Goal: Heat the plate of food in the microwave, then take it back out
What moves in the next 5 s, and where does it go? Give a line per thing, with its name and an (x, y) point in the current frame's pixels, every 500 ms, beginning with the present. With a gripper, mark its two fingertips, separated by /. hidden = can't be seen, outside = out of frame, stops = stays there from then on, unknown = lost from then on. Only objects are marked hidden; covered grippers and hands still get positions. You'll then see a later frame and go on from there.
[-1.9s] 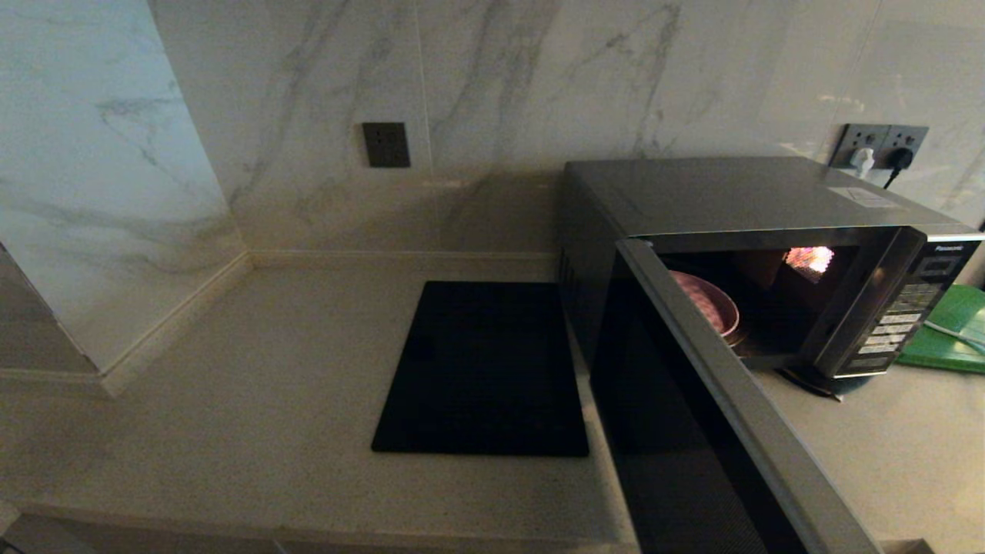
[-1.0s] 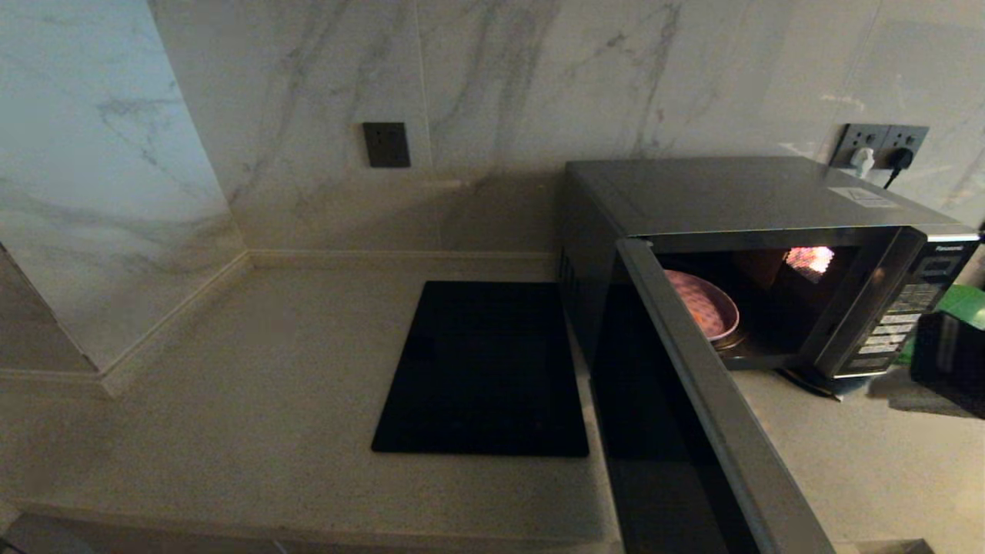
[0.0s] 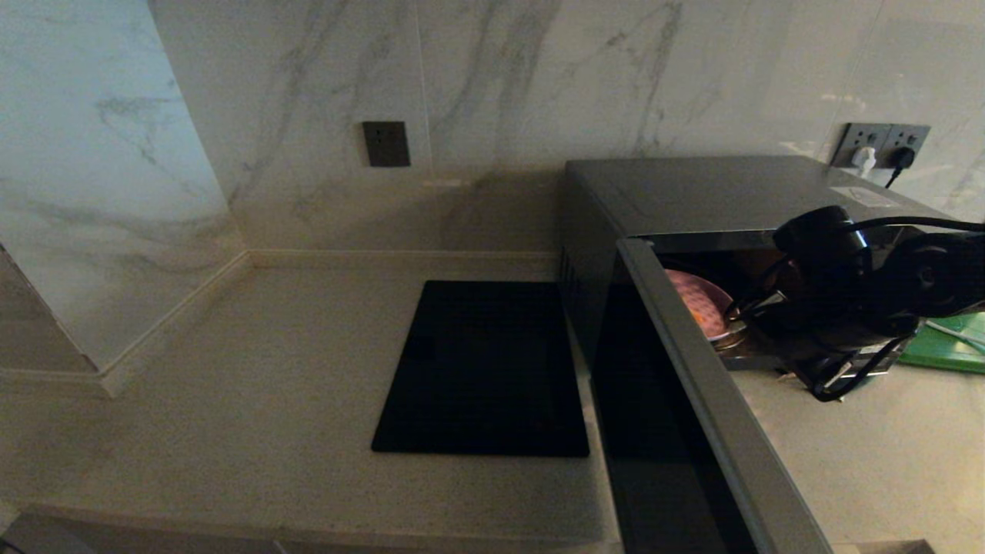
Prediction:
robot's right gripper: (740, 318)/(789, 365) (724, 311)/(770, 357) (721, 296)/(764, 340) (734, 305)/(777, 349) (755, 328)/(806, 377) (757, 343)/(810, 394) (734, 344)/(781, 393) (735, 336)/(782, 387) (727, 321)/(770, 372) (722, 327)/(764, 377) (723, 314)/(760, 367)

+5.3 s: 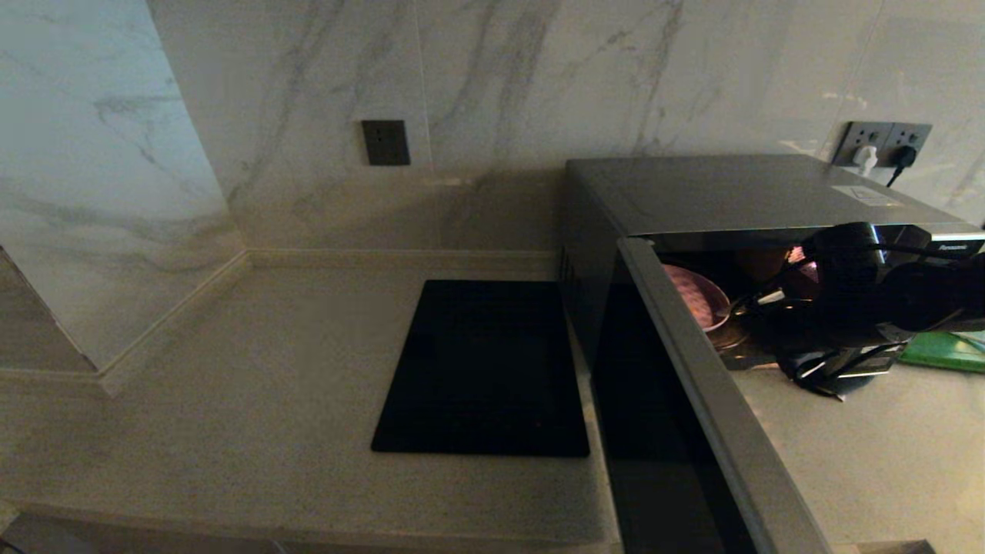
robot's right gripper: (725, 305)/(759, 358) (712, 306)/(748, 357) (723, 308)/(764, 360) (708, 298)/(739, 352) (709, 291)/(732, 345) (708, 307)/(737, 359) (712, 313)/(743, 364) (709, 324)/(744, 374) (717, 319)/(754, 369) (719, 315)/(756, 365) (717, 327)/(758, 376)

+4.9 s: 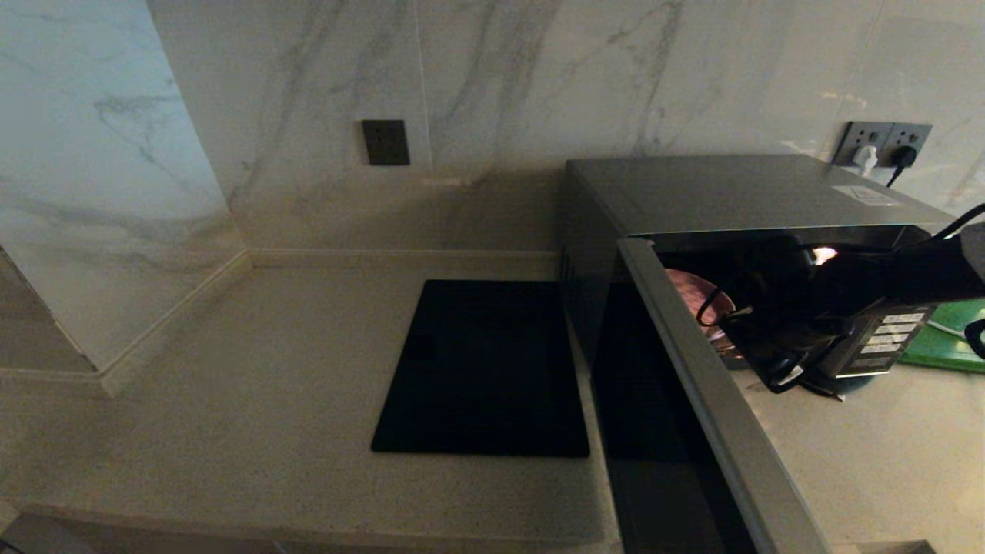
purple plate of fries: (677, 306) (677, 306) (677, 306) (678, 307) (678, 307) (680, 308) (686, 311) (694, 317) (703, 324) (734, 348) (774, 377)
robot's right gripper: (718, 326)/(758, 375) (717, 327)/(757, 376) (720, 326)/(761, 375) (722, 326)/(764, 374) (722, 327)/(765, 375) (722, 328)/(766, 376) (731, 337)/(755, 363) (743, 348)/(744, 349) (750, 346)/(751, 348) (782, 358)/(784, 360) (835, 394)/(836, 395)

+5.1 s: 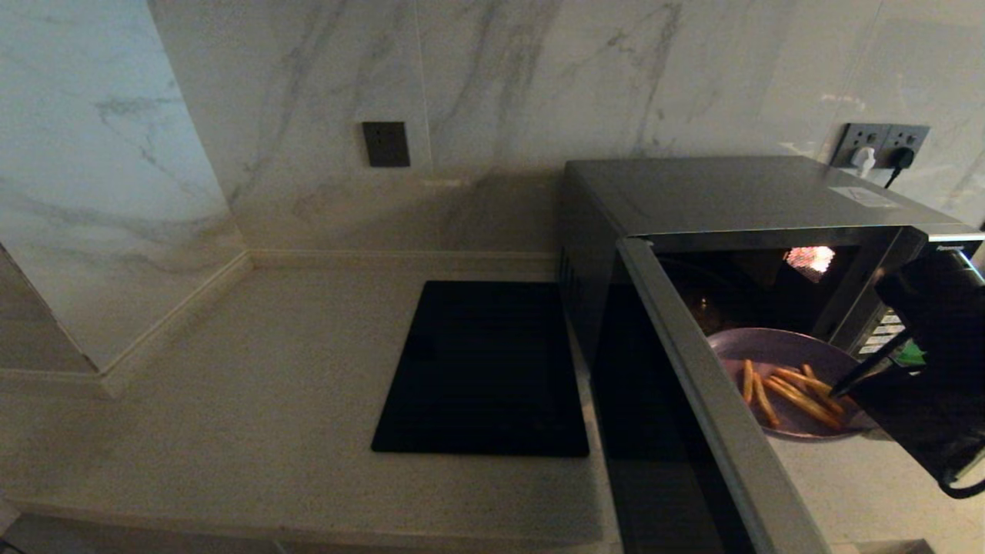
purple plate of fries: (785, 385) (914, 411) (971, 422) (976, 437) (976, 451) stops
robot's right gripper: (872, 412)/(874, 414) outside outside outside outside outside outside outside/(826, 340) outside outside outside

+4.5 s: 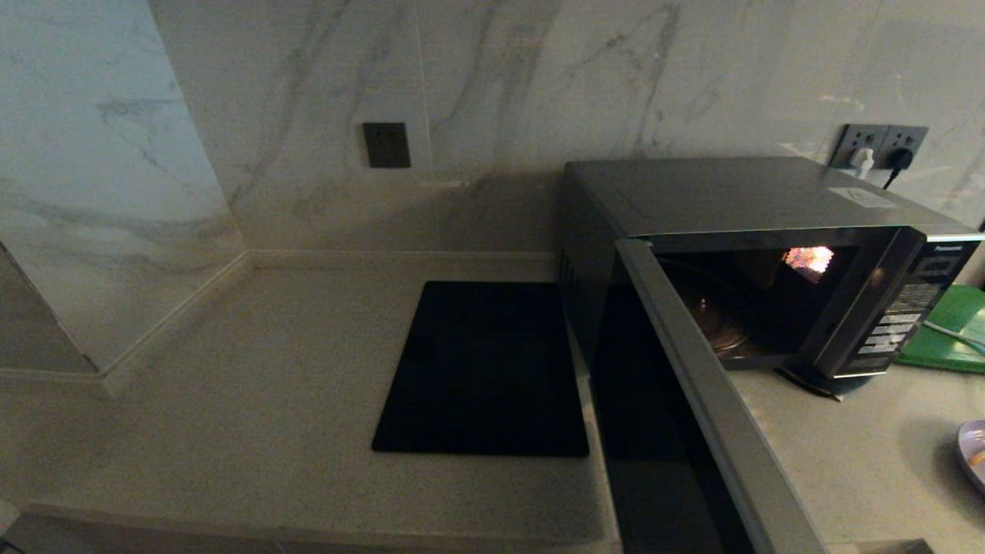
black glass microwave door: (689, 435) (689, 435) (689, 435) (689, 435) (690, 436) (693, 436) (697, 437) (706, 436) (726, 432) (747, 428) (777, 410)
robot's right gripper: outside outside outside (962, 338)/(963, 336) (821, 332)/(823, 330) (755, 382)/(758, 380) (722, 398)/(724, 396) (717, 406)/(719, 403) (721, 414)/(723, 412) (779, 378)/(782, 376) (807, 331)/(810, 330)

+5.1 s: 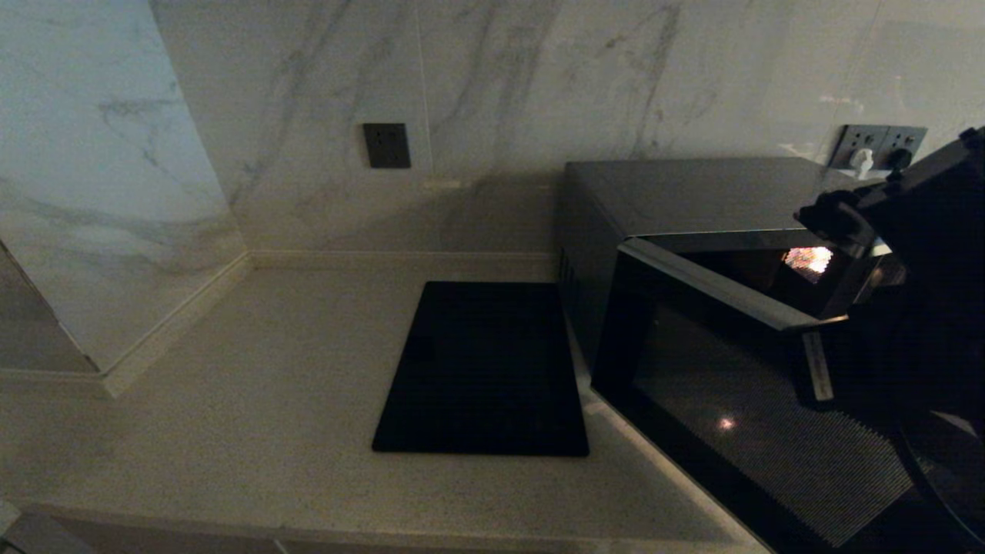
black glass microwave door: (780, 408) (786, 379) (765, 327) (763, 321) (761, 319) (756, 316) stops
robot's right gripper: (802, 323)/(805, 323) (781, 285)/(784, 285) (810, 261)/(813, 261) (840, 238)/(842, 238) (845, 249)/(847, 250) (845, 245)/(847, 246) (828, 232)/(830, 233) (825, 230)/(827, 231) (895, 215)/(898, 216) outside (970, 254)/(973, 255)

